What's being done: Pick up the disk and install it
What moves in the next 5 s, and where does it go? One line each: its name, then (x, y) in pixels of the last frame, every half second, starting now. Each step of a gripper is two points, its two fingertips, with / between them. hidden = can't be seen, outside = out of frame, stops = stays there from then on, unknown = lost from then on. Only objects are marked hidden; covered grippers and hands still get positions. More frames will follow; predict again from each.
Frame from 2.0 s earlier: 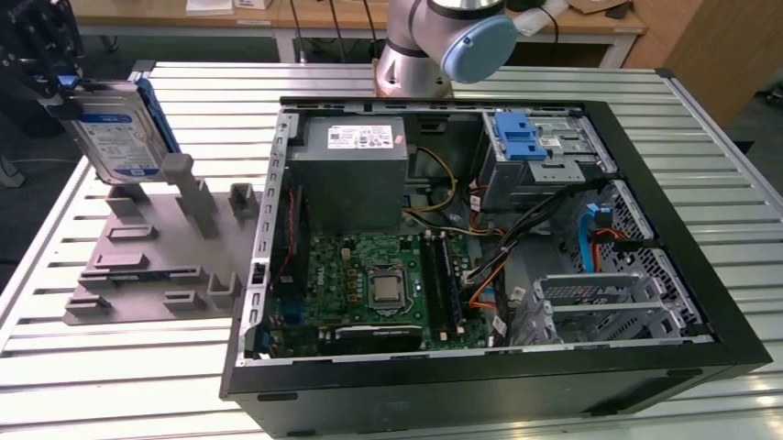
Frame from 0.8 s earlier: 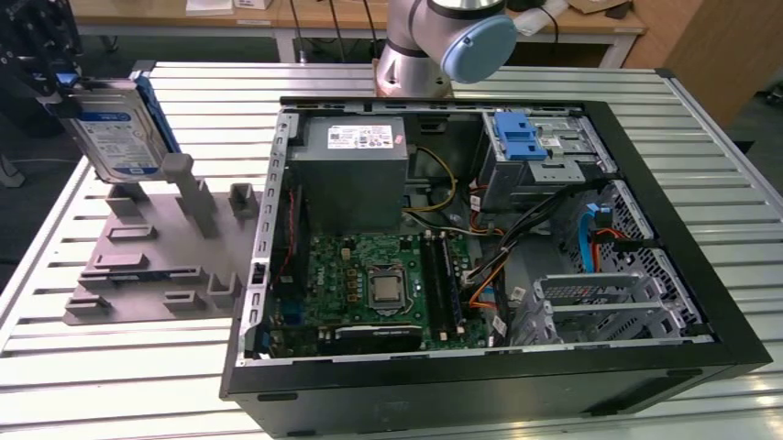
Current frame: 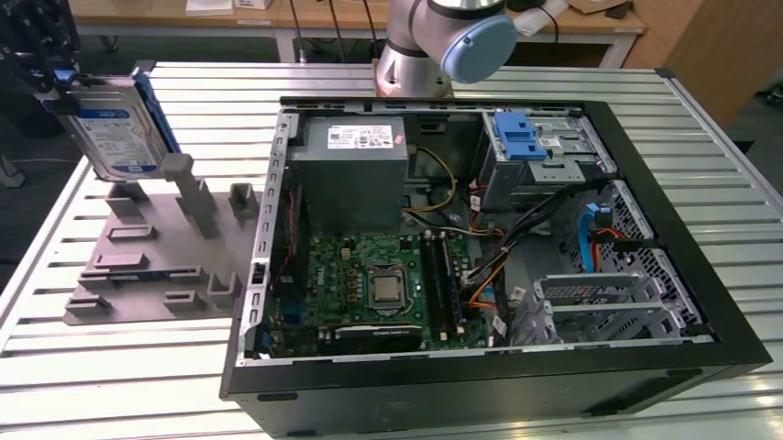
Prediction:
hard disk in blue caddy: (116, 128) (114, 125) (112, 122) (110, 120) (109, 117) (108, 115) (106, 112) stops
gripper: (82, 99)/(72, 113) (79, 95)/(69, 109) (77, 91)/(66, 105) (75, 88)/(64, 102) (73, 85)/(62, 99) (72, 83)/(61, 97) (71, 81)/(60, 95) stops

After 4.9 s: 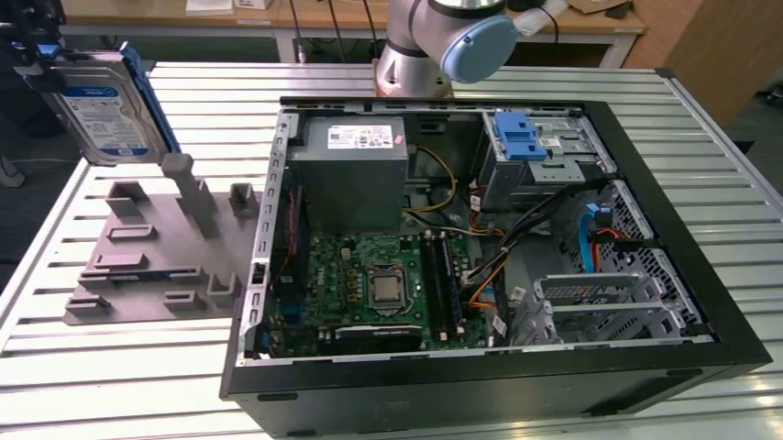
hard disk in blue caddy: (104, 108) (103, 107) (103, 106) (102, 105) (101, 104) (101, 102) (100, 100) (98, 97) (97, 94) stops
gripper: (69, 77)/(57, 91) (68, 76)/(57, 90) (68, 75)/(56, 89) (67, 74)/(56, 88) (67, 73)/(55, 87) (66, 71)/(54, 86) (65, 70)/(53, 84) (62, 66)/(50, 80) (60, 62)/(48, 76) (58, 59)/(46, 73) (56, 57)/(44, 71)

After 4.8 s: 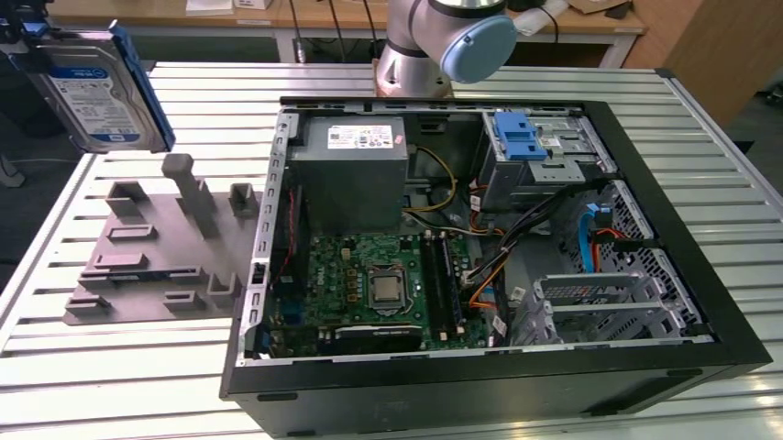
hard disk in blue caddy: (95, 90) (95, 88) (93, 85) (92, 83) (91, 81) (89, 77) (87, 73) (84, 68) (82, 64) (81, 60) (79, 56)
gripper: (57, 58)/(45, 72) (55, 55)/(43, 69) (53, 52)/(41, 66) (52, 49)/(39, 63) (50, 46)/(37, 60) (47, 42)/(34, 56) (44, 38)/(31, 51) (41, 32)/(27, 46) (38, 27)/(24, 41) (35, 23)/(21, 36) (32, 18)/(17, 31)

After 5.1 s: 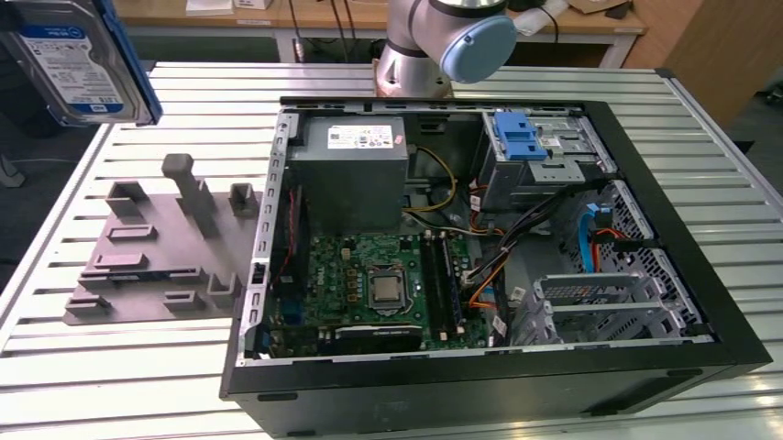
hard disk in blue caddy: (78, 55) (75, 50) (73, 45) (72, 43) (71, 40) (70, 37) (69, 34) (72, 34) stops
gripper: (31, 16)/(16, 30) (27, 10)/(12, 23) (23, 3)/(7, 16) outside/(2, 9) outside outside outside/(1, 3) outside/(6, 4) outside/(10, 4) outside outside

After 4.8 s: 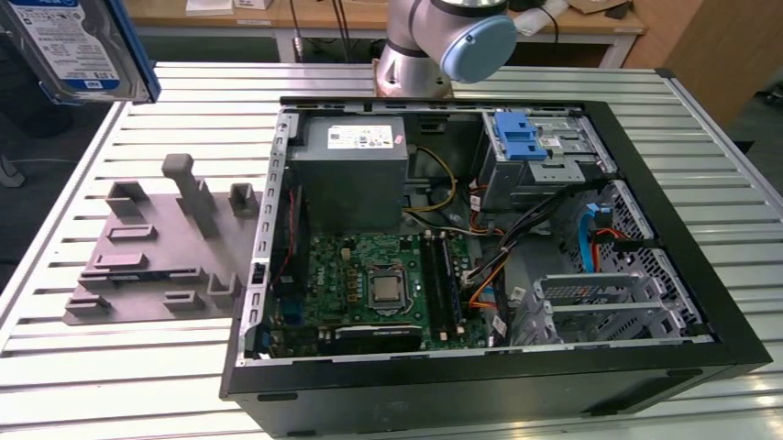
hard disk in blue caddy: (73, 29) (73, 29) (74, 28) (76, 28) (78, 28) (80, 28) (82, 28) (84, 28) (86, 28) stops

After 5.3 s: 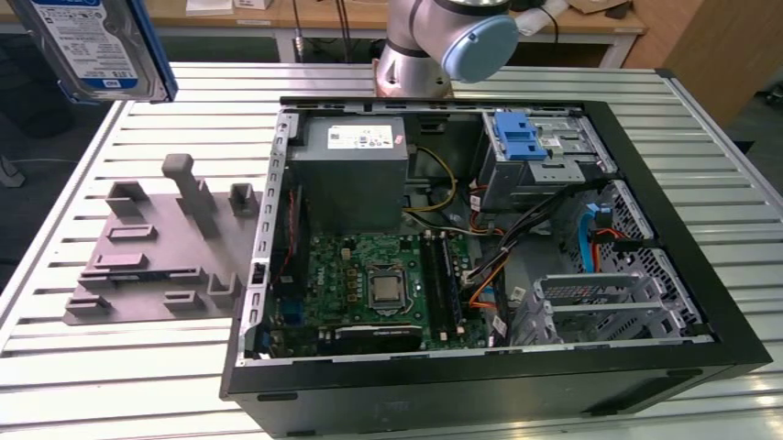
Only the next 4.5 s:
hard disk in blue caddy: (93, 28) (95, 28) (97, 28) (99, 28) (101, 28) (103, 28) stops

